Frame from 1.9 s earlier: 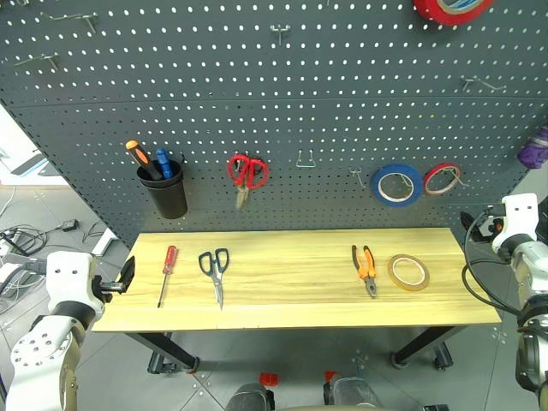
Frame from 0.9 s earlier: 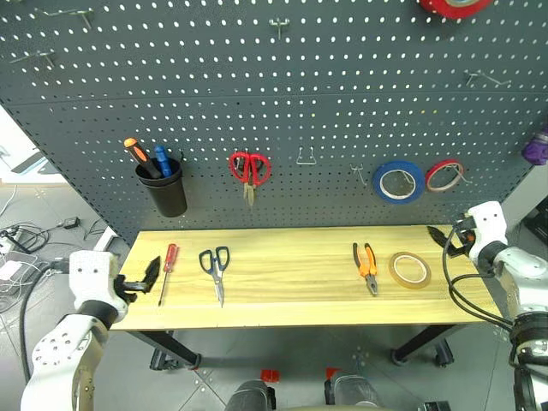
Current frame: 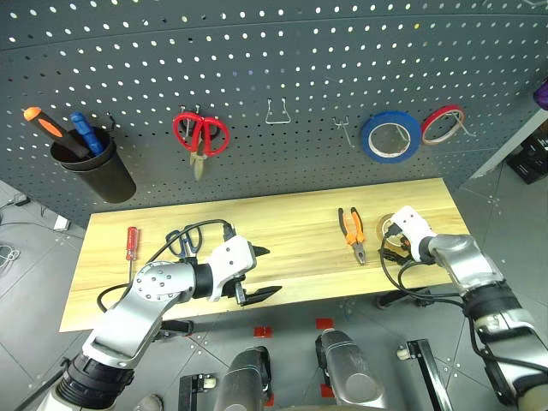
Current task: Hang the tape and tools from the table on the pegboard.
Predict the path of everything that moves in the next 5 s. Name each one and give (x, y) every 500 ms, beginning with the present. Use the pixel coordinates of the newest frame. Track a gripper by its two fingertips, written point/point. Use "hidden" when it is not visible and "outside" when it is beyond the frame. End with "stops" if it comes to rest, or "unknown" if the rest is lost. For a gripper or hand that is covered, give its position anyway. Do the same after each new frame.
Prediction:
yellow tape roll: (396, 231) (392, 228) (415, 222) (378, 163) (348, 135) (345, 131) (342, 128) (334, 128) (334, 127) (336, 127) (344, 123)
orange-handled pliers: (354, 234) (352, 232) (352, 232) (352, 228) (352, 226) (350, 225) (349, 224) (345, 223) (331, 224) (299, 176) (268, 44)
blue-handled scissors: (188, 253) (182, 251) (182, 251) (181, 248) (181, 247) (178, 246) (174, 246) (172, 247) (172, 247) (173, 246) (176, 243)
red-handled screwdriver: (131, 256) (127, 255) (127, 255) (124, 252) (122, 251) (121, 251) (116, 253) (113, 255) (113, 255) (115, 252) (117, 247)
left gripper: (283, 287)/(271, 251) (300, 283)/(291, 246) (297, 265)/(281, 229) (279, 247)/(258, 216) (270, 237)/(245, 205) (247, 284)/(231, 249) (252, 293)/(239, 255) (256, 291)/(243, 254) (248, 275)/(230, 244) (234, 255)/(209, 229) (228, 205)/(196, 182)
right gripper: (379, 251)/(403, 236) (374, 240)/(390, 231) (406, 241)/(414, 235) (359, 187)/(368, 180) (326, 159)/(336, 148) (324, 210)/(352, 201) (330, 220)/(358, 215) (335, 222)/(352, 218) (323, 227)/(337, 222) (290, 184)/(308, 174) (243, 47)/(279, 25)

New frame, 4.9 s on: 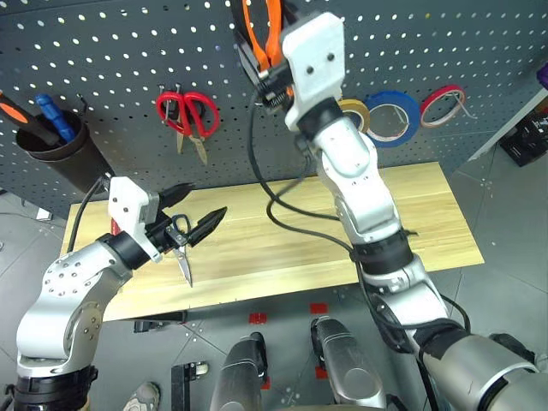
yellow tape roll: (343, 123) (345, 121) (350, 120) (350, 119) (348, 119) (348, 119) (352, 119) (356, 119) stops
orange-handled pliers: (268, 43) (265, 49) (268, 59) (274, 69) (282, 72) (286, 72) stops
blue-handled scissors: (176, 244) (178, 241) (180, 239) (181, 237) (183, 235) (180, 234) (177, 231) (203, 225) (207, 192) (193, 139) (205, 133)
red-handled screwdriver: (116, 248) (118, 244) (119, 240) (120, 240) (122, 238) (124, 237) (125, 236) (124, 236) (124, 236) hidden (122, 237)
left gripper: (227, 207)/(194, 184) (235, 196)/(201, 175) (238, 193)/(204, 175) (226, 209)/(188, 203) (206, 230)/(169, 231) (191, 241)/(169, 243) (186, 241)/(177, 242) (205, 242)/(196, 241) (205, 216)/(197, 213) (192, 170)/(181, 164) (208, 160)/(196, 153)
right gripper: (242, 45)/(278, 24) (244, 57)/(281, 28) (248, 68)/(287, 37) (243, 134)/(278, 100) (236, 226)/(257, 183) (237, 256)/(251, 213) (243, 246)/(260, 204) (260, 227)/(278, 181) (271, 203)/(291, 153) (275, 179)/(299, 131) (266, 184)/(290, 135)

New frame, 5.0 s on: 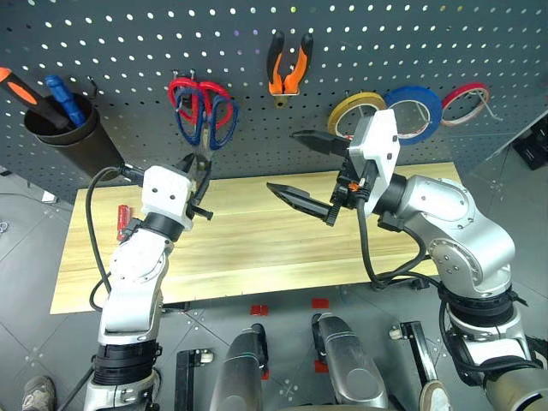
yellow tape roll: (357, 117) (352, 118) (351, 115) (356, 106) (348, 104) (351, 105) (359, 123) (331, 135) hidden (312, 149) (313, 151)
orange-handled pliers: (287, 70) (286, 70) (284, 66) (281, 54) (271, 51) (279, 52) (292, 75) (264, 93) (245, 108) (244, 114) (249, 116)
blue-handled scissors: (205, 133) (201, 126) (195, 119) (185, 113) (173, 113) (184, 111) (203, 121) (182, 140) (170, 156) (172, 160) (178, 162)
red-handled screwdriver: (122, 237) (122, 237) (120, 236) (113, 234) (100, 246) (102, 237) (47, 57) (43, 50) (28, 60) (13, 97) (24, 123)
left gripper: (208, 160)/(196, 153) (182, 202)/(150, 198) (151, 227)/(105, 228) (127, 221)/(94, 225) (112, 236)/(93, 237) (114, 228)/(98, 227) (57, 41)/(33, 37) (51, 37)/(31, 34) (37, 43)/(19, 44) (14, 66)/(4, 69) (25, 86)/(10, 86)
right gripper: (266, 184)/(290, 135) (242, 206)/(268, 163) (220, 221)/(247, 181) (211, 223)/(236, 179) (220, 217)/(245, 173) (220, 223)/(235, 161) (223, 200)/(236, 140) (211, 181)/(230, 120) (206, 174)/(226, 112) (205, 183)/(218, 115) (216, 191)/(229, 125)

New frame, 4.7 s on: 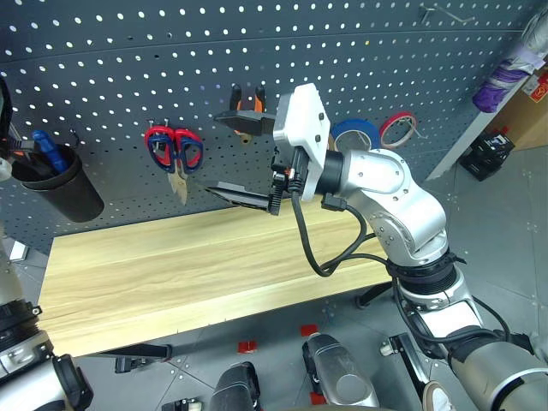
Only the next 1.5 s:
orange-handled pliers: (247, 114) (250, 118) (253, 121) (256, 124)
blue-handled scissors: (176, 160) (179, 163) (183, 166) (187, 168)
red-handled screwdriver: (8, 116) (35, 129) (63, 142) (92, 158)
left gripper: (3, 79)/(0, 81) (40, 91)/(17, 90) (77, 104)/(33, 98) (134, 141)/(75, 133)
right gripper: (204, 188)/(213, 117) (223, 192)/(239, 131) (243, 196)/(265, 144) (271, 212)/(295, 173)

